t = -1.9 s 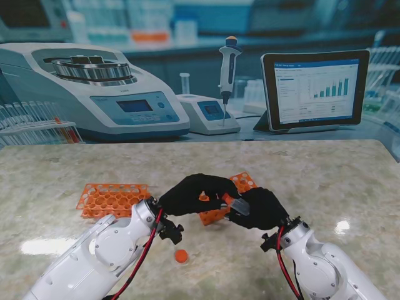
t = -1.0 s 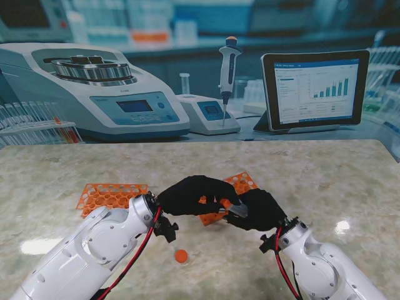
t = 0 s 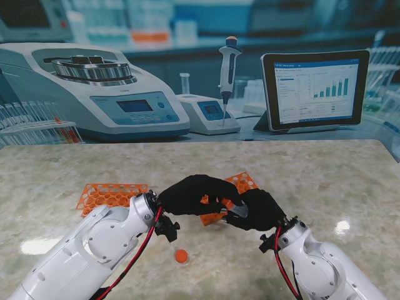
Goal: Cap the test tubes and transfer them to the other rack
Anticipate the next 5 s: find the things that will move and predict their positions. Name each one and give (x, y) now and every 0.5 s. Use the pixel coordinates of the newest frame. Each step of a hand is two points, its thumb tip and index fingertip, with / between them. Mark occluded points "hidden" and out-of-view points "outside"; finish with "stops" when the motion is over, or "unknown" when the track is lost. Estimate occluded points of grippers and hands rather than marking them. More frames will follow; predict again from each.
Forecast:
left black-gloved robot hand: (225, 210)/(241, 204) (226, 211)/(240, 205) (227, 209)/(241, 203) (229, 207)/(242, 201) (229, 204)/(242, 199) (227, 205)/(241, 193) (222, 207)/(236, 189) (217, 211)/(230, 187) (216, 216)/(227, 188) (218, 218)/(230, 190) (221, 215)/(231, 192)

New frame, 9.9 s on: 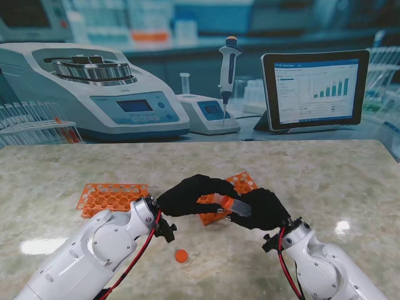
left black-gloved robot hand: (222, 209)/(238, 197) (220, 206)/(238, 199) (217, 201)/(237, 198) (216, 196)/(234, 193) (219, 203)/(233, 189) (222, 209)/(233, 187) (224, 214)/(233, 190) (225, 212)/(231, 191) (225, 211)/(233, 192) (224, 210)/(235, 194) (223, 209)/(237, 195)

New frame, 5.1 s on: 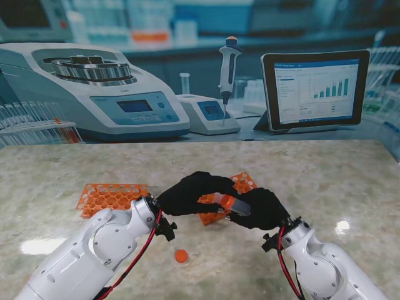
left black-gloved robot hand: (223, 209)/(238, 195) (222, 209)/(238, 196) (222, 211)/(236, 195) (222, 212)/(235, 191) (222, 212)/(234, 187) (224, 215)/(234, 187) (225, 212)/(232, 190) (226, 210)/(233, 191) (225, 209)/(235, 192) (224, 208)/(237, 193) (219, 201)/(239, 197)

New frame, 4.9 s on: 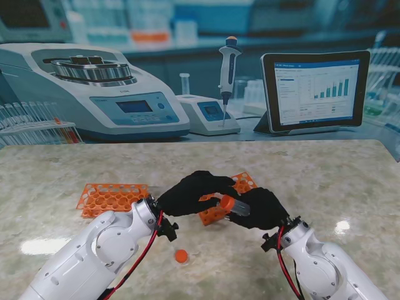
left black-gloved robot hand: (219, 201)/(239, 197) (218, 199)/(238, 196) (219, 200)/(234, 185) (221, 205)/(233, 187) (224, 210)/(231, 189) (226, 212)/(231, 191) (227, 210)/(232, 191) (226, 210)/(234, 191) (225, 210)/(236, 193) (224, 209)/(238, 194) (219, 202)/(238, 204)

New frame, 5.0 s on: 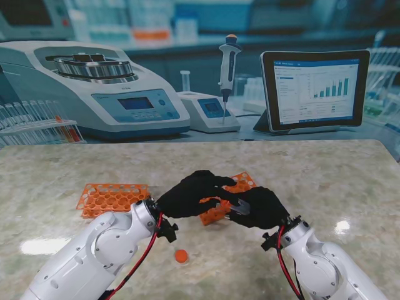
left black-gloved robot hand: (219, 202)/(238, 204) (220, 202)/(236, 194) (223, 210)/(234, 189) (225, 213)/(233, 190) (227, 211)/(233, 191) (226, 211)/(233, 192) (225, 211)/(234, 192) (223, 211)/(235, 193) (222, 210)/(237, 199) (217, 208)/(236, 209) (223, 214)/(239, 205)

